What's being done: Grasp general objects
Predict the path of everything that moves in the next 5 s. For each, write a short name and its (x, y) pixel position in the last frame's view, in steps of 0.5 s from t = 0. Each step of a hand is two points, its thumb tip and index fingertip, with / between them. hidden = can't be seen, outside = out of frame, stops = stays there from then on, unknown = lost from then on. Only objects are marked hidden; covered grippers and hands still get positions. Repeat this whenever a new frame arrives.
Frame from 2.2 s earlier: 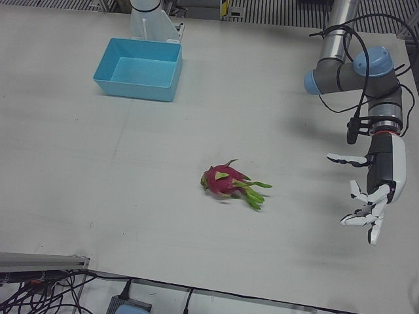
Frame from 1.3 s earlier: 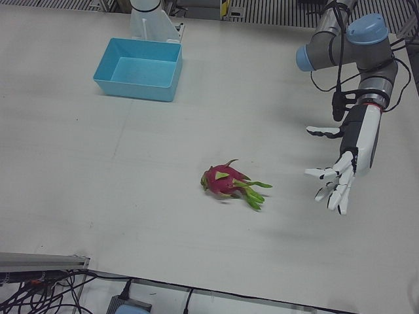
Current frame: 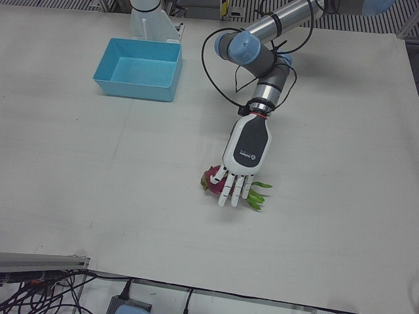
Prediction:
five-fingered robot hand: (227, 159)/(212, 181) (228, 161)/(206, 186) (224, 158)/(204, 179) (221, 156)/(202, 177) (219, 155)/(199, 177) (214, 162)/(194, 187) (210, 169)/(188, 196) (217, 170)/(198, 199) (223, 170)/(206, 200) (223, 169)/(207, 197) (223, 169)/(209, 195)

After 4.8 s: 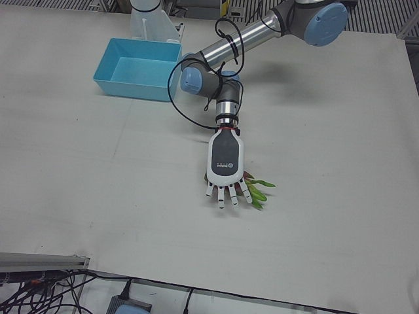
pink dragon fruit with green leaves: (233, 183) (234, 182) (215, 182) (185, 182) (151, 161) (122, 97) (119, 57) (115, 19) (127, 39) (138, 59) (143, 63)
five-fingered robot hand: (223, 169)/(208, 196) (223, 169)/(211, 194) (207, 166)/(190, 190) (180, 161)/(155, 184) (150, 137)/(116, 156) (126, 75)/(86, 82) (124, 41)/(88, 44) (122, 8)/(90, 6) (122, 13)/(90, 6) (122, 18)/(89, 6) (132, 73)/(107, 71)

